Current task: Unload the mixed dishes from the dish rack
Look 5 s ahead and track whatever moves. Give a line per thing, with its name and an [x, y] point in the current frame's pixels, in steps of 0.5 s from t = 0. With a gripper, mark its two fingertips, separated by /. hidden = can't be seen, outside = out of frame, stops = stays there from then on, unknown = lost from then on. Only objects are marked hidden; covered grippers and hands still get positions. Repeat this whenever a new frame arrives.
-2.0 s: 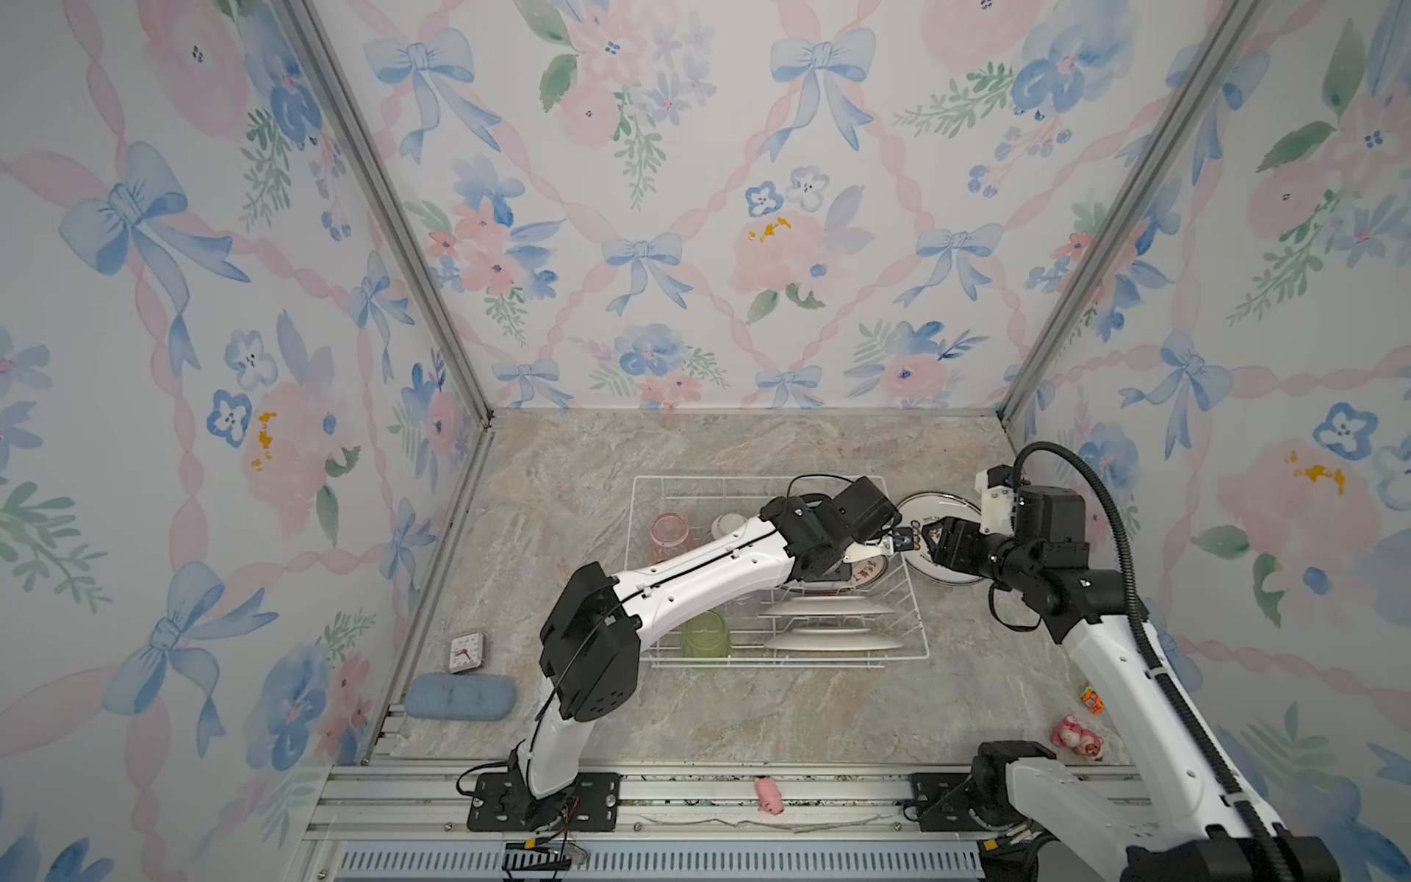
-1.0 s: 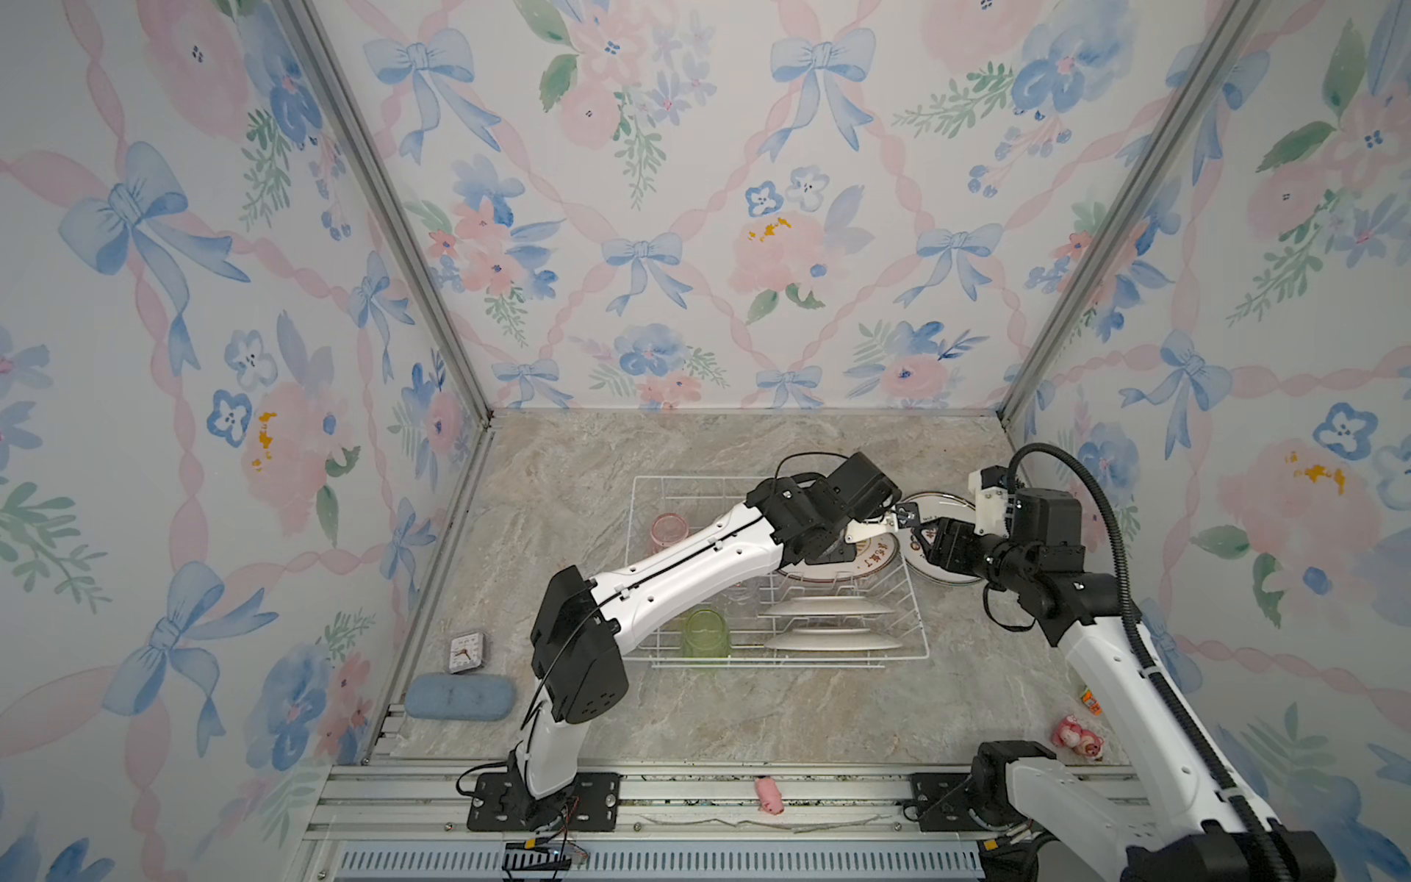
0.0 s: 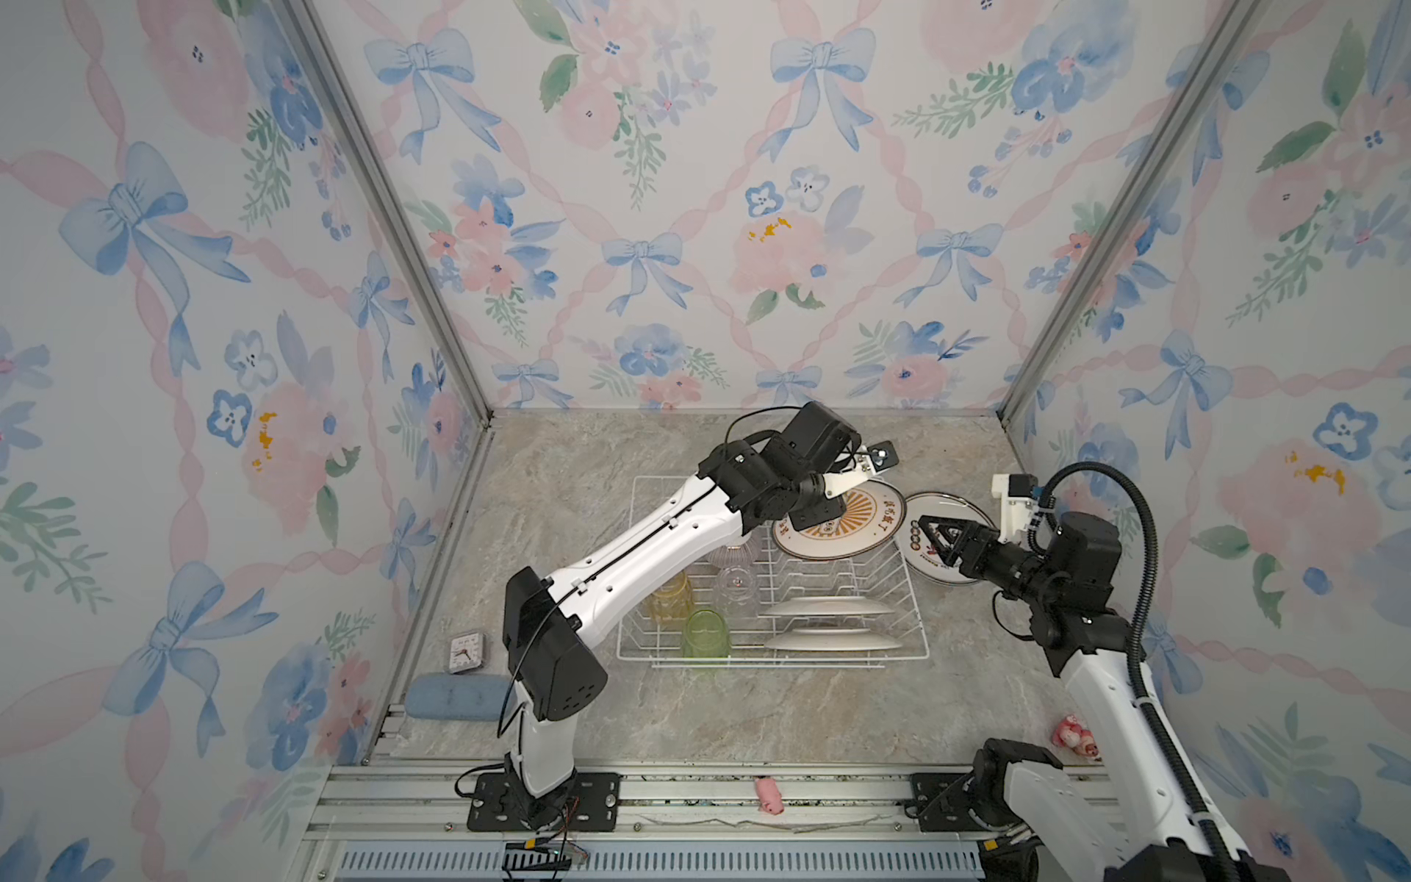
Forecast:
orange sunburst plate: [838, 520] [836, 496] [840, 496] [849, 499] [851, 501] [849, 503] [944, 481] [981, 520] [968, 533] stops
robot's left gripper: [826, 483]/[826, 485] [816, 462]/[817, 463] [814, 459]/[814, 460] [822, 458]/[823, 459] [823, 453]/[824, 454] [806, 440]/[824, 461] [778, 489]/[794, 511] [771, 508]/[790, 534] [777, 512]/[796, 538] stops
robot's right gripper: [921, 519]/[939, 525] [912, 518]/[927, 521] [895, 514]/[906, 516] [880, 508]/[885, 508] [879, 508]/[880, 507] [881, 517]/[881, 517] [968, 506]/[969, 508] [1002, 543]/[1004, 545] [988, 553]/[989, 556] [978, 560]/[979, 563] [975, 556]/[979, 564]

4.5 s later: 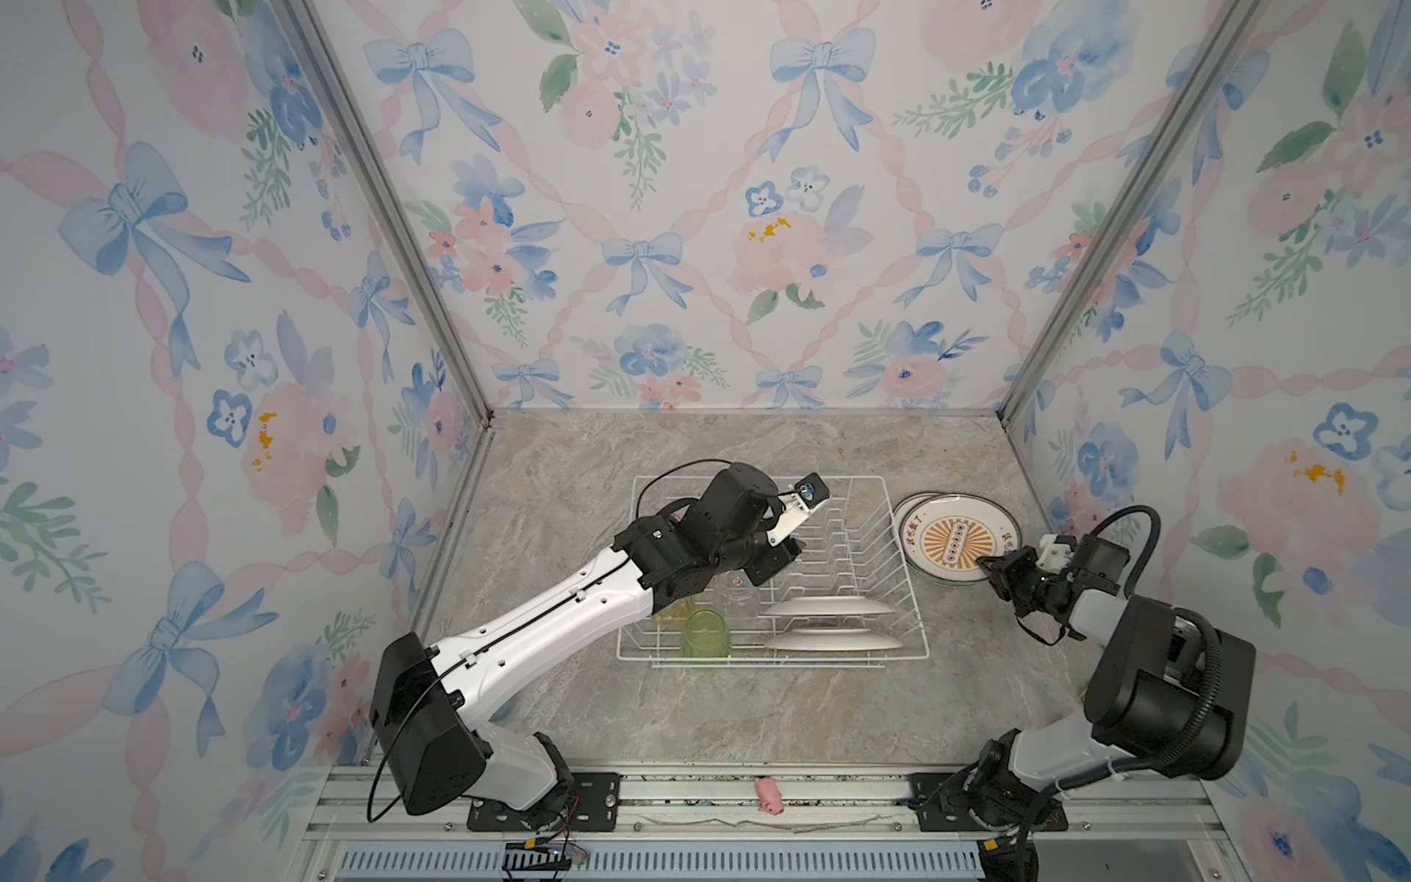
robot's left gripper: [781, 516]/[800, 543] [781, 515]/[800, 543] [779, 515]/[799, 545] [779, 515]/[799, 546] [782, 522]/[801, 552] [801, 547]/[817, 577] [819, 574]/[829, 603] [831, 599]/[837, 627] [835, 584]/[839, 603] [832, 562]/[836, 577] [828, 566]/[830, 572]
robot's right gripper: [978, 560]/[979, 563] [975, 556]/[979, 564] [972, 558]/[983, 575] [975, 561]/[989, 580] [981, 539]/[1002, 558] [926, 539]/[955, 548] stops

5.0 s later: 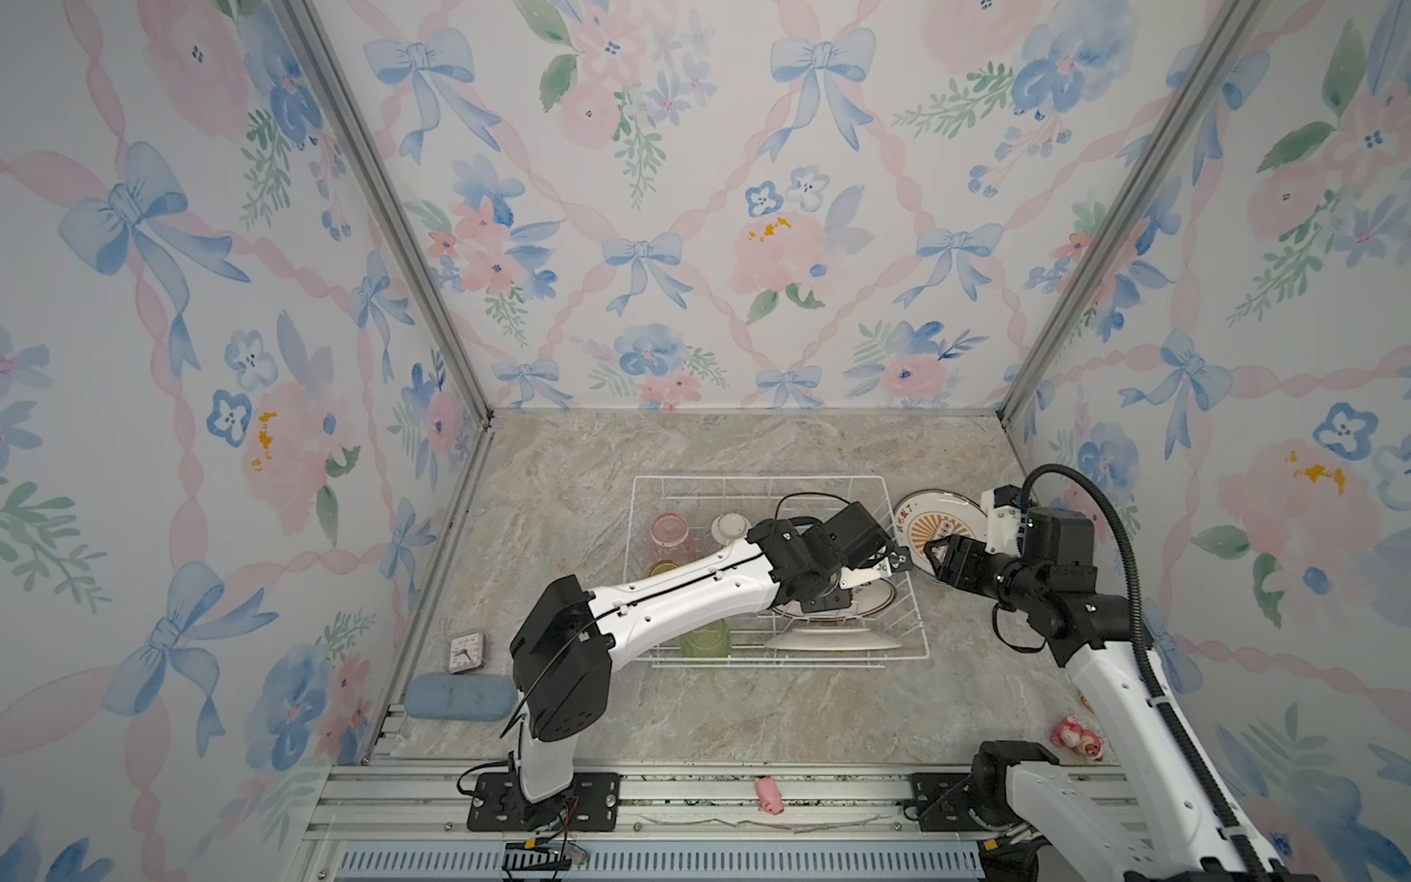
plate with red characters: [831, 598] [831, 591] [831, 589] [842, 567] [838, 538] [834, 512] [836, 506] stops
robot's left gripper: [828, 566]/[830, 572] [828, 560]/[828, 561] [828, 559]/[828, 561] [834, 535]/[835, 537] [818, 507]/[818, 509] [808, 487]/[808, 488] [805, 479]/[806, 480] [800, 480]/[801, 481] [806, 478]/[806, 479] [805, 476]/[806, 477] [793, 470]/[809, 488]
robot's right gripper: [926, 547]/[957, 556] [926, 547]/[957, 556] [924, 547]/[955, 556] [924, 545]/[955, 554] [938, 539]/[968, 550] [908, 536]/[925, 540] [892, 529]/[902, 529] [885, 517]/[889, 516] stops

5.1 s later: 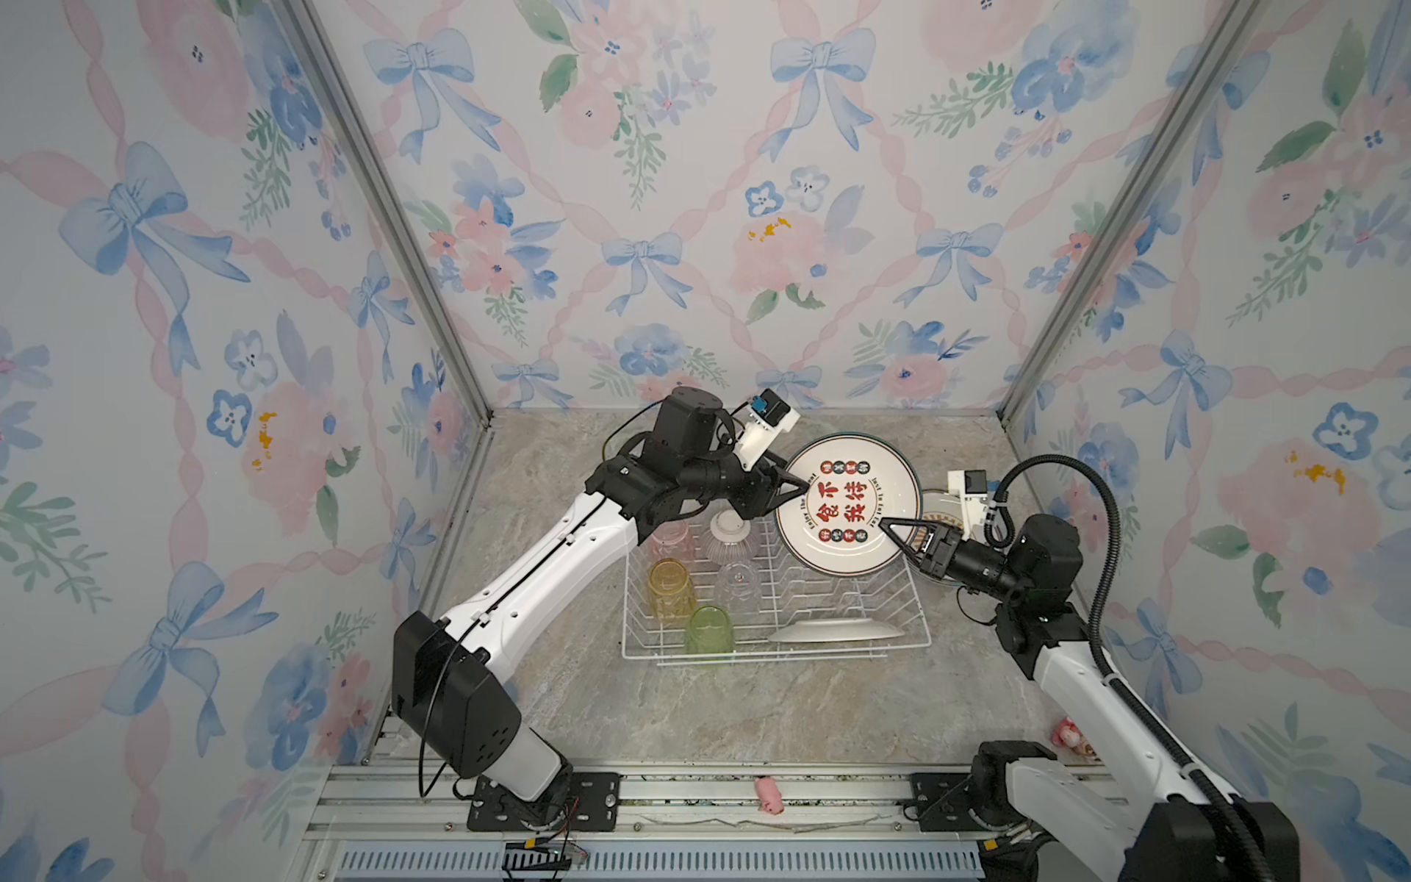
plate with red characters: [847, 505] [930, 487] [946, 505] [962, 522] [973, 536] [965, 538] stops
robot's left gripper: [788, 467]/[805, 486] [781, 506]/[801, 530] [773, 519]/[793, 544] [775, 521]/[795, 546] [776, 522]/[796, 547] [777, 523]/[797, 548] [777, 523]/[797, 549] [775, 527]/[795, 553] stops
robot's right gripper: [883, 521]/[884, 521] [960, 514]/[961, 516] [1009, 529]/[1010, 531] [1008, 545]/[1009, 547] [994, 565]/[995, 567] [984, 565]/[985, 568] [982, 557]/[986, 566] [974, 556]/[985, 571] [971, 552]/[985, 572] stops

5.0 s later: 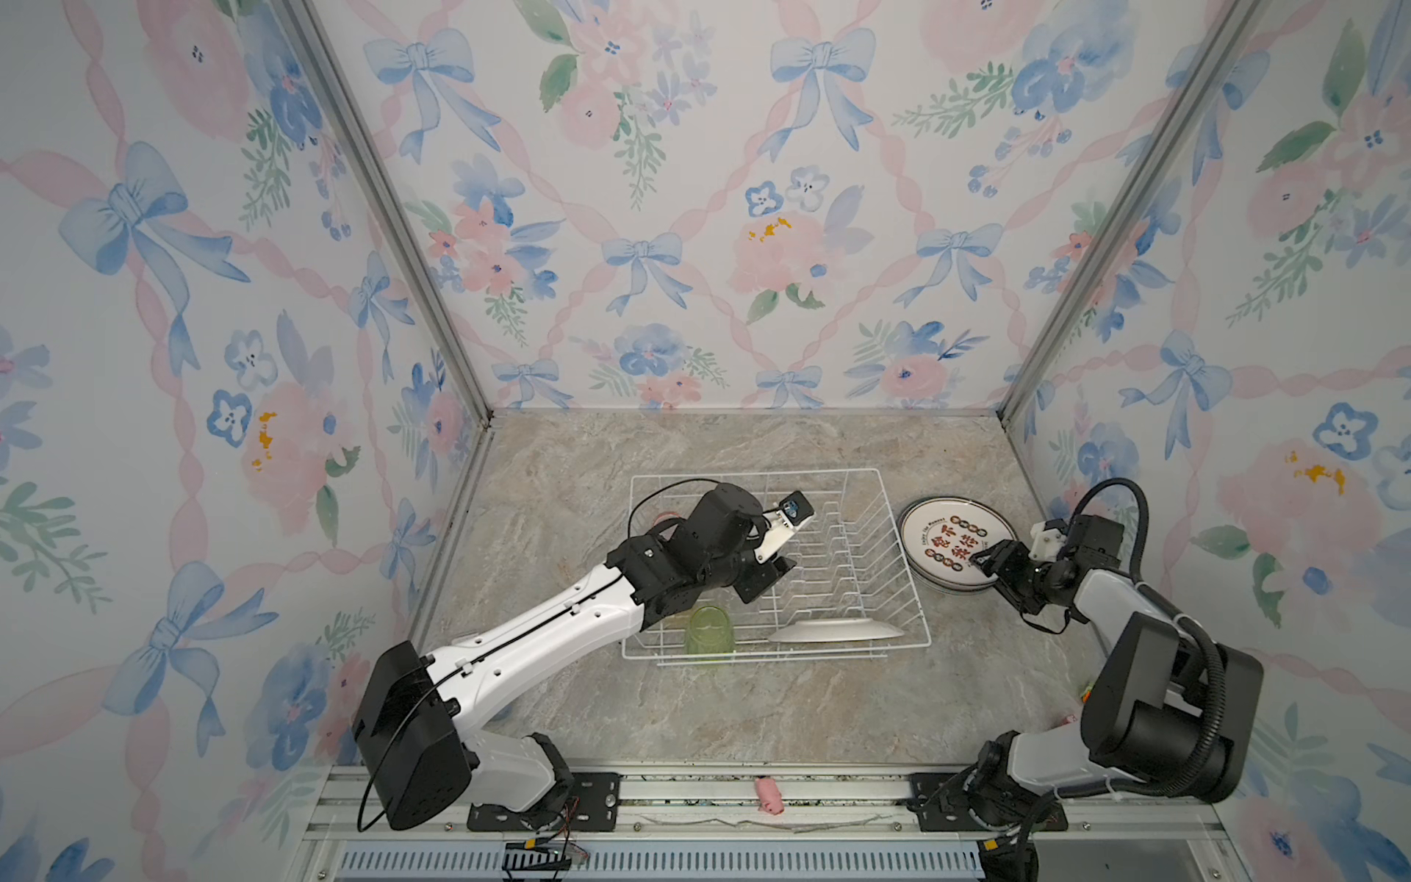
robot's left gripper: [771, 535]/[790, 562] [771, 534]/[790, 562] [773, 536]/[792, 564] [828, 591]/[838, 628] [841, 608]/[846, 642] [840, 598]/[844, 626] [840, 586]/[843, 607] [840, 598]/[841, 604] [837, 588]/[838, 591] stops
robot's right gripper: [971, 559]/[991, 581] [971, 568]/[992, 591] [971, 566]/[993, 591] [973, 532]/[1004, 551] [965, 530]/[998, 546] [963, 533]/[997, 549] stops

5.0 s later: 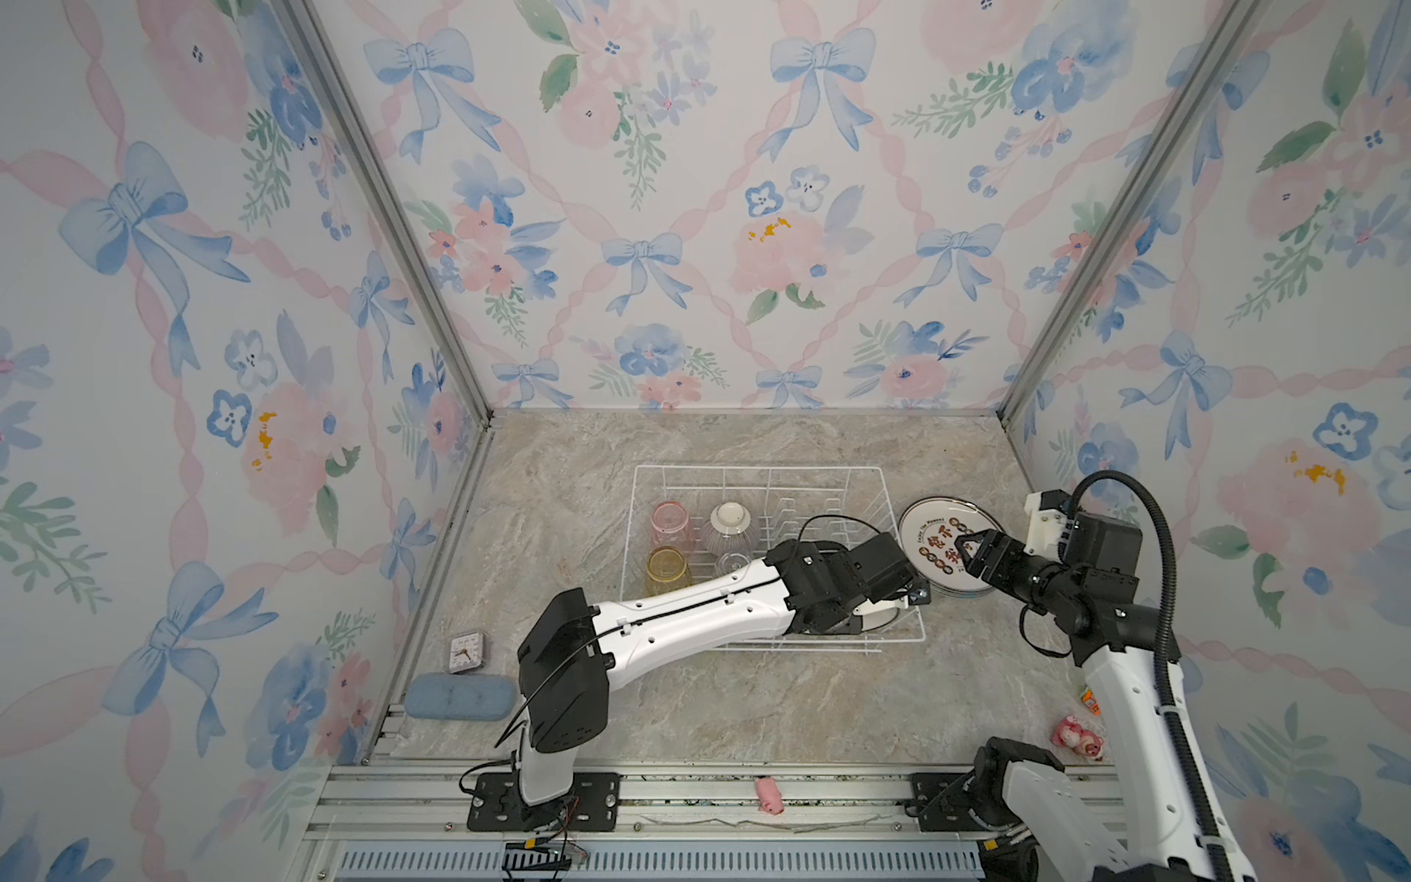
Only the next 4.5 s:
white plate with dark rim and emblem: [836, 613] [836, 611] [839, 605] [846, 589] [840, 560] [814, 522] [824, 512] [845, 514] [856, 513] [864, 509]
robot's left gripper: [839, 587]/[839, 589] [839, 583]/[839, 585] [846, 581]/[846, 583] [868, 569]/[868, 570] [832, 528]/[833, 530] [785, 491]/[786, 492] [786, 483]/[787, 483] [805, 486]/[805, 487] [809, 485]/[809, 485] [790, 487]/[805, 501]
robot's right gripper: [957, 541]/[991, 558] [955, 543]/[987, 560] [925, 559]/[950, 575] [909, 559]/[932, 574] [918, 550]/[943, 563] [912, 537]/[930, 542] [889, 539]/[896, 536] [864, 538]/[868, 535] [869, 530]/[870, 530] [908, 518]/[910, 519]

